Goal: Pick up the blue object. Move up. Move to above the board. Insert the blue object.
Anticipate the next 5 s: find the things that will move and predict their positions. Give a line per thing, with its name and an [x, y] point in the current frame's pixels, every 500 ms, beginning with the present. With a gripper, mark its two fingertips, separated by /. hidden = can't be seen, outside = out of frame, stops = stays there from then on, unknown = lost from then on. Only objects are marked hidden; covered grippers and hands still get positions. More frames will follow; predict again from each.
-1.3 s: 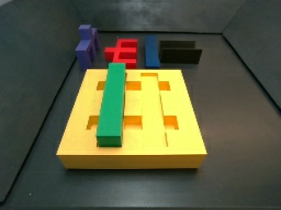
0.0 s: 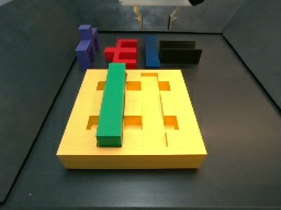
blue rectangular bar: [152, 52] [152, 52] [152, 52] [153, 52] [155, 52] [156, 52] [156, 51] [155, 51] [158, 43] [162, 9] hidden
robot gripper: [141, 30]/[169, 30] [144, 43]/[172, 43] [144, 51]/[171, 50] [145, 52]/[168, 51] [147, 53]/[165, 53] [148, 54]/[162, 54] [148, 54]/[162, 54] [148, 53]/[162, 53] [149, 41]/[164, 41] outside outside

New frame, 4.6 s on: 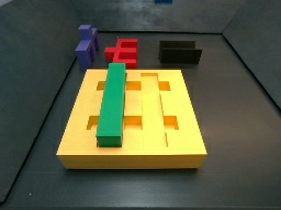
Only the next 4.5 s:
blue rectangular bar: [163, 1] hidden hidden hidden [143, 4] [160, 39] [165, 76] [161, 89] [158, 101] [153, 107]
robot gripper: outside outside outside outside outside [142, 29]/[173, 29] [150, 68]/[177, 68] [147, 80]/[173, 80] [145, 93]/[169, 93] [140, 98]/[163, 97]

